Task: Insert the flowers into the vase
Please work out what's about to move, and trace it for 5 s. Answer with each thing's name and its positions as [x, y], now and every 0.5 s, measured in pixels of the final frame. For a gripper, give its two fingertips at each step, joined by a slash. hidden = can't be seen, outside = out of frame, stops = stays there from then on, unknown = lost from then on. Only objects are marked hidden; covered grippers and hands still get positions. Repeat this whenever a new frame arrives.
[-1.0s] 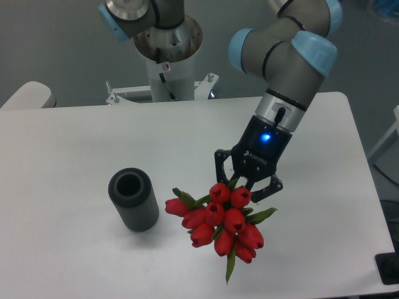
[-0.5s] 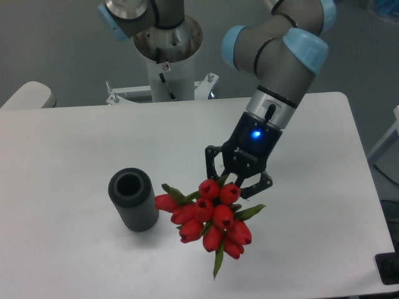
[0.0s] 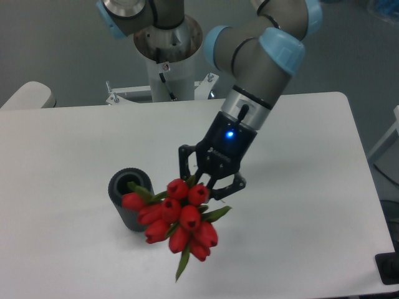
red tulip bouquet: [177, 218] [148, 212] [135, 185] [121, 157] [110, 148] [100, 148] [95, 153] [98, 162] [101, 170] [106, 176] [114, 181]
gripper: [189, 210]/[182, 206] [165, 211]/[158, 206] [151, 189]/[144, 182] [131, 174]/[126, 167] [122, 168]/[117, 161] [110, 168]/[104, 161] [107, 172]/[102, 165] [111, 178]/[107, 172] [112, 183]/[108, 177] [117, 189]/[111, 180] [128, 194]/[113, 173]

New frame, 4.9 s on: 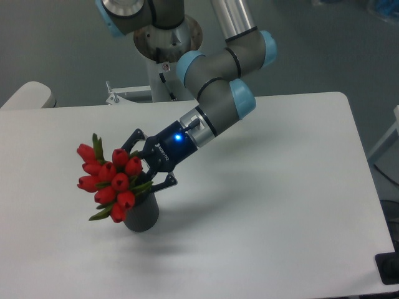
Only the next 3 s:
gripper: [127, 194]/[113, 174] [140, 197]/[117, 163] [167, 185]/[139, 153] [224, 181]/[190, 158] [288, 172]/[252, 157] [340, 168]/[301, 155] [349, 173]/[316, 149]

